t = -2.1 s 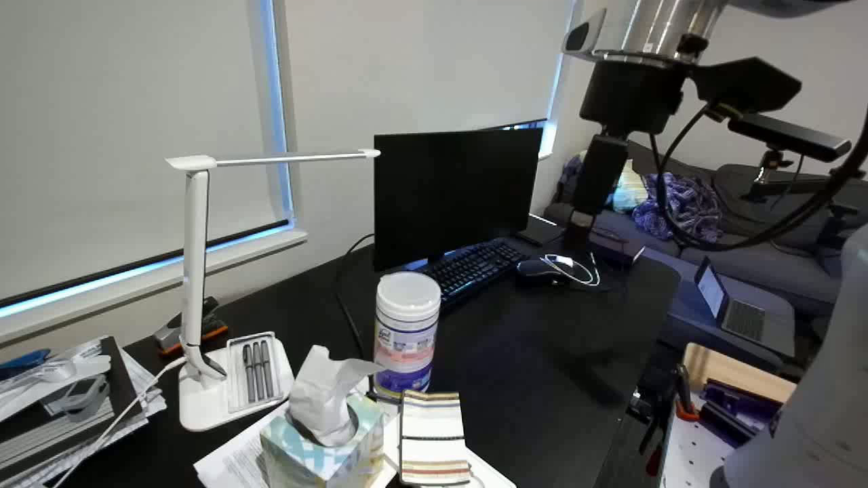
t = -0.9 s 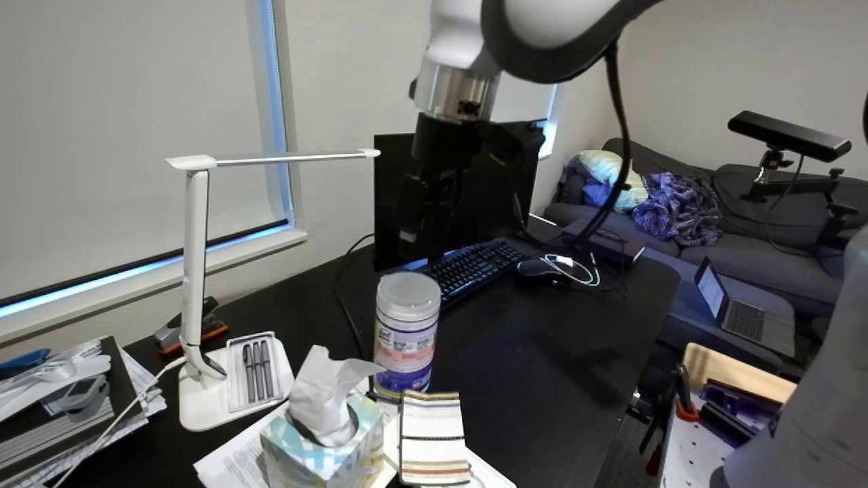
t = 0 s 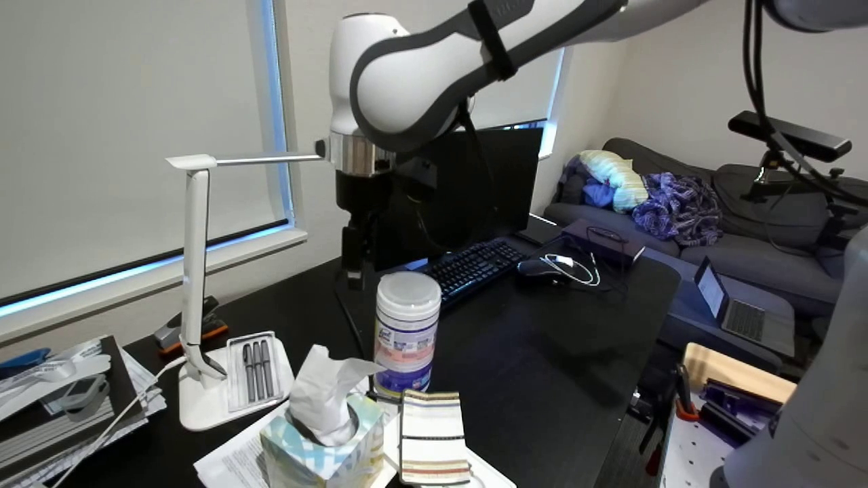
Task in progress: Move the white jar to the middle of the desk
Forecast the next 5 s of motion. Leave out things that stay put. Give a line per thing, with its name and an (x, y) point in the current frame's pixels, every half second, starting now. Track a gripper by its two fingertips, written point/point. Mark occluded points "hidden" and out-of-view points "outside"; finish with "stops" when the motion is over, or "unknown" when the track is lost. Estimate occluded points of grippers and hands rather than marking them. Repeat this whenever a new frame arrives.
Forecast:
white wipes jar: (406, 338) (406, 338) (406, 338) (416, 337) (426, 337) (431, 336) (425, 336) (419, 335) stops
black robot gripper: (354, 290)/(362, 263) (369, 298)/(375, 271) (373, 316)/(378, 286) (394, 317)/(396, 287) (416, 318)/(413, 288) (426, 318)/(421, 288) (413, 315)/(412, 286) (401, 313)/(402, 284) (389, 317)/(392, 288) (380, 332)/(383, 301) (375, 350)/(380, 318)

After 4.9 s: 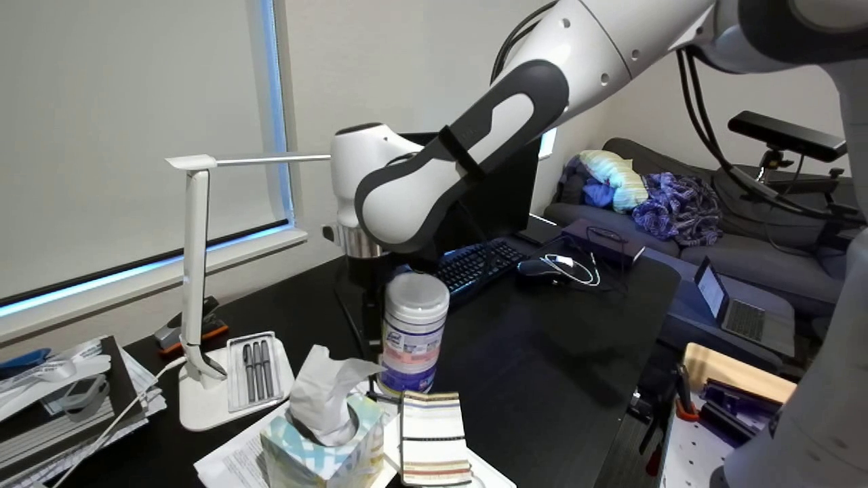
white wipes jar: (412, 338) (415, 336) (425, 332) (446, 328) (475, 325) (504, 323) (511, 321) stops
black robot gripper: (374, 350)/(380, 317) (376, 352)/(381, 320) (388, 351)/(392, 318) (412, 345)/(413, 313) (445, 333)/(444, 303) (477, 316)/(474, 288) (476, 302)/(476, 277) (438, 329)/(440, 297) (450, 358)/(448, 320) (462, 383)/(456, 342) (468, 384)/(462, 344)

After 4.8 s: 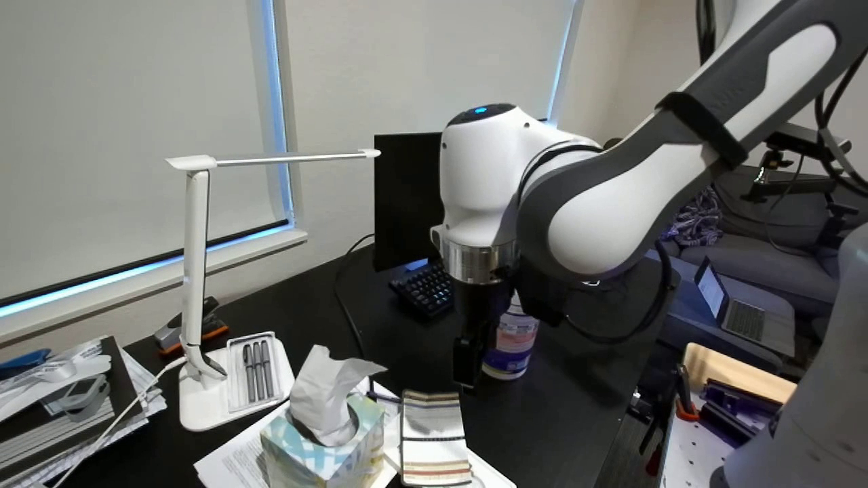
white wipes jar: (511, 321) (511, 321) (511, 321) (510, 320) (506, 316) (496, 309) (499, 306) (515, 298) (527, 290) (537, 284) (545, 279)
black robot gripper: (467, 394)/(460, 352) (470, 369)/(466, 331) (471, 369)/(470, 332) (466, 375)/(470, 338) (455, 383)/(465, 346) (445, 359)/(463, 330) (435, 333)/(469, 319) (447, 312)/(489, 313) (464, 284)/(509, 302) (491, 271)/(533, 302) (507, 264)/(545, 295)

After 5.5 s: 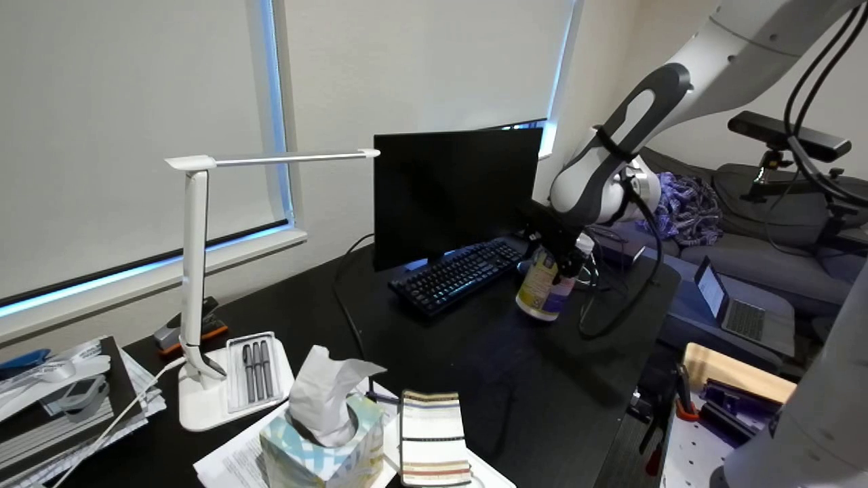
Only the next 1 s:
black robot gripper: (521, 259)/(555, 285) (489, 263)/(524, 294) (464, 258)/(515, 286)

